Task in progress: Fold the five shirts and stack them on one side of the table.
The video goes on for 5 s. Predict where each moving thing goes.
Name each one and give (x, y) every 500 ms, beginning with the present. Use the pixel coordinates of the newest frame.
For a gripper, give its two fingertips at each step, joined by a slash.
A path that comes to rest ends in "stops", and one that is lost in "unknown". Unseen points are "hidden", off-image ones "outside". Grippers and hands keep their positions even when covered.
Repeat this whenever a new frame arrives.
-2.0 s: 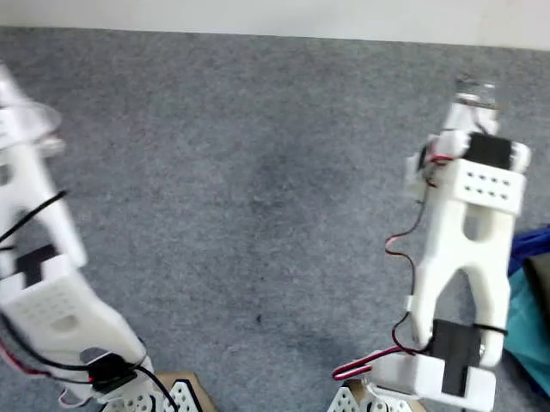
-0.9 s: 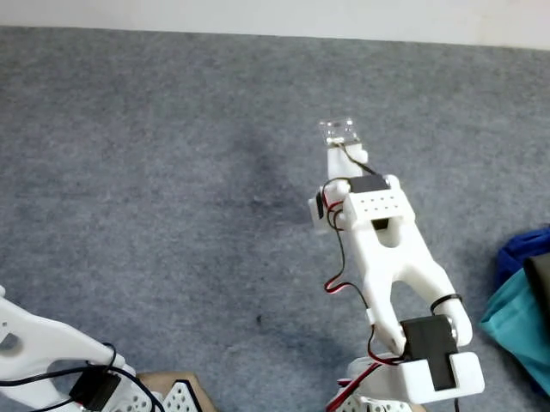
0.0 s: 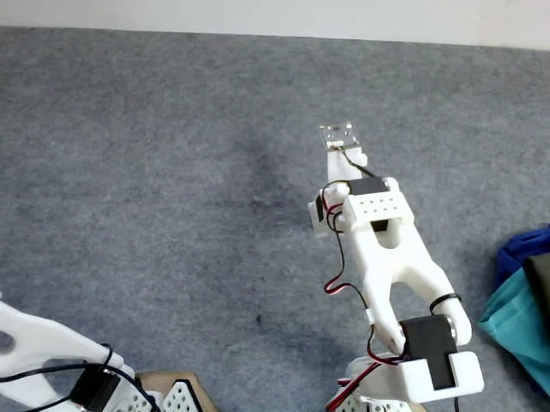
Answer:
red T-shirt: hidden hidden hidden (81, 189) (272, 142) (168, 127) (107, 137) (76, 179) (70, 193) (65, 207) (60, 218)
left gripper: outside outside outside (162, 96)/(168, 96) (292, 41)/(301, 43) outside (21, 22)/(27, 21) outside outside outside outside
right gripper: (339, 214)/(345, 213) (339, 214)/(345, 213) (338, 220)/(345, 219) (348, 209)/(355, 209) (355, 207)/(362, 207) stops

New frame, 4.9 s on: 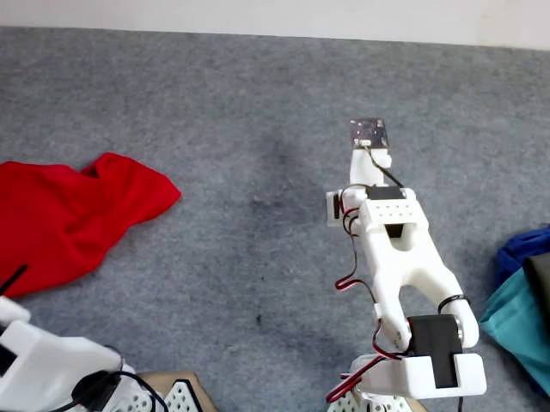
red T-shirt: (60, 218) (60, 218) (60, 218) (60, 218) (60, 218) (60, 218) (60, 217) (56, 209) (44, 215) (41, 219) (41, 220)
left gripper: outside (2, 176)/(43, 155) (10, 197)/(54, 177) (23, 201)/(46, 192) (31, 197)/(40, 191) (30, 196)/(37, 192) (24, 194)/(31, 191) outside outside outside outside
right gripper: (355, 205)/(362, 205) (356, 205)/(363, 205) (356, 205)/(363, 205) (356, 205)/(363, 205) (356, 205)/(363, 205) (356, 205)/(363, 205) (356, 205)/(363, 205) (320, 196)/(328, 196) (231, 176)/(250, 172) (144, 187)/(173, 176) (122, 198)/(150, 185)

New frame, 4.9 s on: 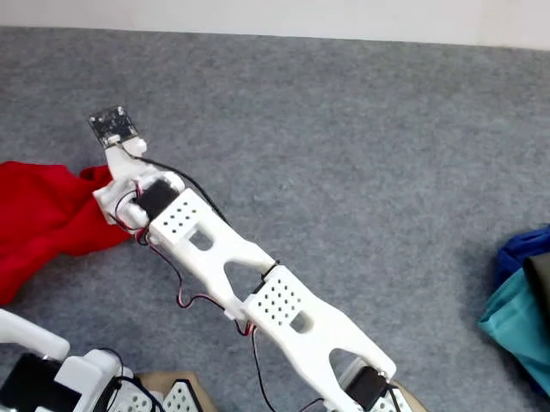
red T-shirt: (41, 220) (41, 220) (41, 220) (41, 222) (60, 206) (101, 173) (122, 148) (91, 149) (95, 156) (99, 162) (100, 165)
left gripper: outside outside outside outside outside outside (28, 98)/(39, 93) outside outside (7, 130)/(15, 128) (3, 132)/(12, 130)
right gripper: (119, 203)/(146, 189) (137, 182)/(167, 172) (131, 194)/(158, 182) (132, 198)/(145, 192) (171, 175)/(178, 172) (266, 117)/(274, 115) (338, 68)/(352, 69) (306, 72)/(333, 74) (248, 114)/(277, 114) (190, 156)/(221, 155) (182, 174)/(194, 172)

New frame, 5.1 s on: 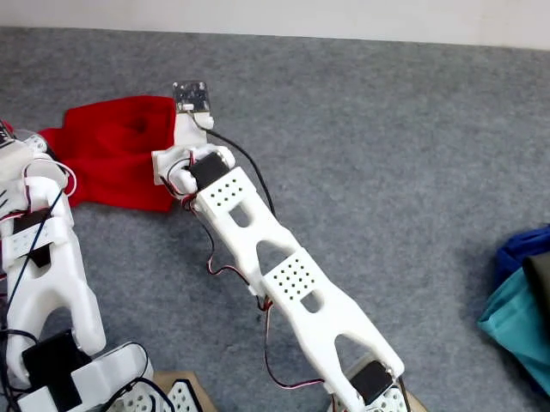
red T-shirt: (100, 166) (107, 153) (133, 111) (162, 82) (194, 127) (217, 168) (209, 170) (201, 171) (204, 174) (210, 177) (213, 179)
left gripper: (3, 132)/(12, 130) (0, 118)/(5, 114) outside outside outside outside outside (5, 70)/(17, 65) (32, 74)/(44, 69) (66, 78)/(76, 74) (88, 92)/(104, 87)
right gripper: (183, 175)/(191, 174) (241, 141)/(248, 140) (288, 55)/(297, 55) (323, 0)/(335, 0) (357, 17)/(373, 19) (383, 55)/(407, 57) (347, 49)/(364, 50) (310, 42)/(320, 43) (301, 51)/(310, 51) (300, 64)/(309, 64) (296, 80)/(309, 79)

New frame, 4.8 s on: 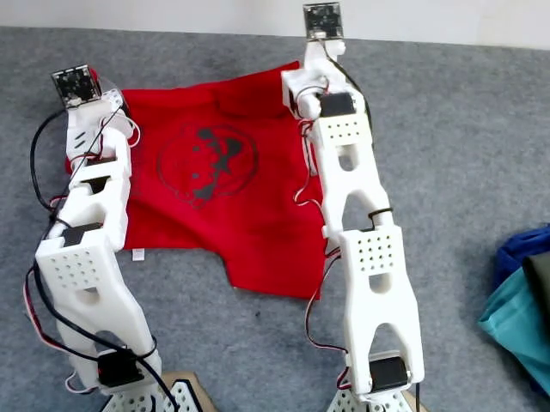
red T-shirt: (213, 179) (213, 179) (213, 179) (213, 179) (213, 179) (213, 179) (213, 179) (214, 186) (217, 196) (223, 204) (221, 209)
left gripper: (86, 81)/(96, 77) (92, 109)/(115, 101) (95, 120)/(122, 110) (96, 120)/(122, 111) (97, 119)/(119, 112) (98, 117)/(113, 112) (100, 115)/(107, 112) (92, 122)/(100, 120) (87, 138)/(95, 136) (91, 157)/(99, 154) (96, 203)/(104, 201)
right gripper: (299, 72)/(308, 71) (292, 92)/(311, 90) (286, 103)/(309, 101) (280, 109)/(302, 106) (282, 108)/(299, 106) (287, 103)/(300, 101) (292, 98)/(300, 97) (300, 98)/(308, 97) (314, 113)/(322, 112) (327, 125)/(335, 124) (326, 176)/(333, 175)

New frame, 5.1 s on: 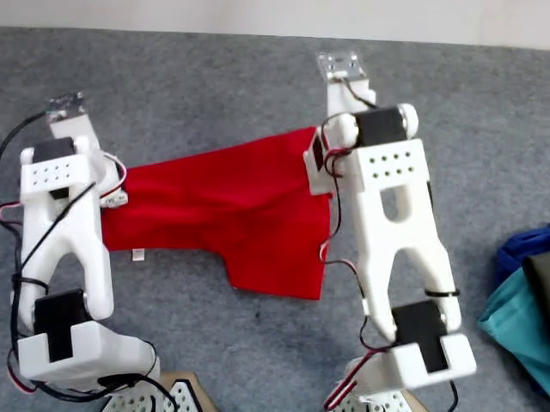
red T-shirt: (220, 209) (217, 212) (215, 216) (213, 221) (210, 224) (209, 225) (209, 224) (209, 220) (211, 214) (209, 210) (207, 209)
left gripper: (96, 211)/(104, 209) (86, 221)/(94, 219) (65, 225)/(73, 222) (75, 232)/(85, 229) (66, 226)/(87, 219) (47, 204)/(81, 191) (59, 191)/(85, 180) (72, 180)/(86, 173) (84, 172)/(91, 168) (81, 169)/(88, 165) (77, 167)/(85, 162)
right gripper: (325, 187)/(333, 185) (320, 244)/(327, 242) (315, 268)/(322, 266) (310, 283)/(323, 278) (305, 275)/(326, 268) (299, 229)/(328, 221) (301, 192)/(324, 187) (309, 180)/(324, 177) (323, 172)/(332, 171) (328, 170)/(336, 169) (327, 167)/(336, 166)

